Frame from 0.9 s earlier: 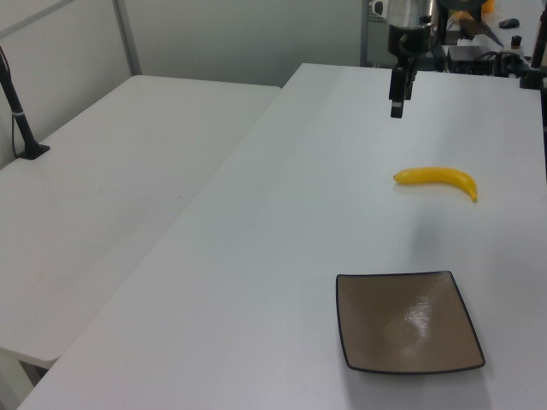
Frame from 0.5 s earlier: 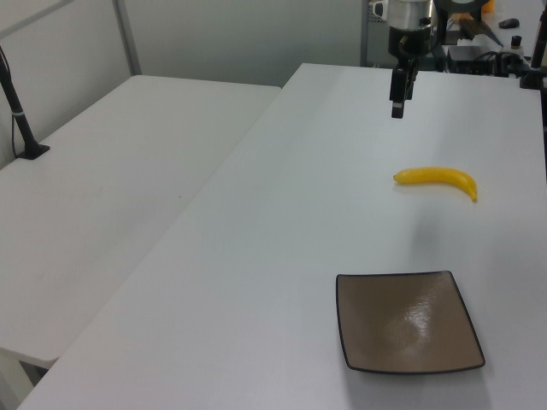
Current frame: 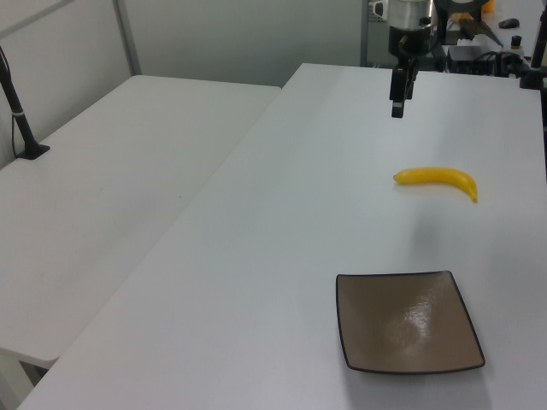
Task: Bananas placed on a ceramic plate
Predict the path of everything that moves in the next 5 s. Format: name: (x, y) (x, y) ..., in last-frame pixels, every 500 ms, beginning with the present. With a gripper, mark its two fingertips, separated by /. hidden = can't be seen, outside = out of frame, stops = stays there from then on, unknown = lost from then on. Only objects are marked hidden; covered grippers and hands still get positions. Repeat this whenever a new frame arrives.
yellow banana: (439, 177) (439, 177) (439, 177) (439, 177) (439, 177) (440, 176) (437, 170) (420, 152) (398, 149) (394, 180) (406, 242)
gripper: (406, 100)/(397, 117) (408, 99)/(399, 116) (419, 108)/(413, 129) (432, 125)/(433, 146) (433, 150)/(435, 170) (438, 164)/(441, 182) (440, 171)/(441, 177) (425, 150)/(425, 157) (403, 142)/(402, 147) (393, 179)/(392, 185) (408, 223)/(408, 232)

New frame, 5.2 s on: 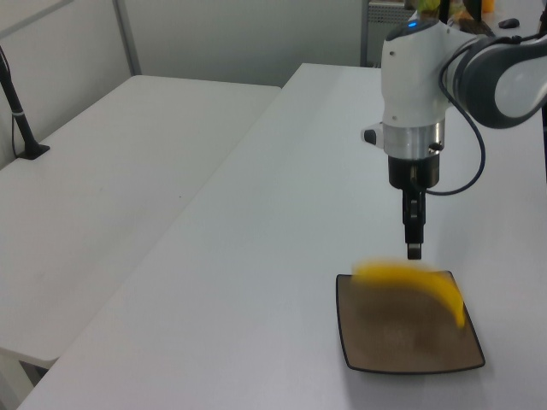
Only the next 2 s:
yellow banana: (414, 280) (403, 310) (401, 316) stops
gripper: (414, 243)/(414, 258) (405, 225)/(401, 250) (392, 185)/(384, 210) (401, 138)/(395, 160) (410, 101)/(402, 116)

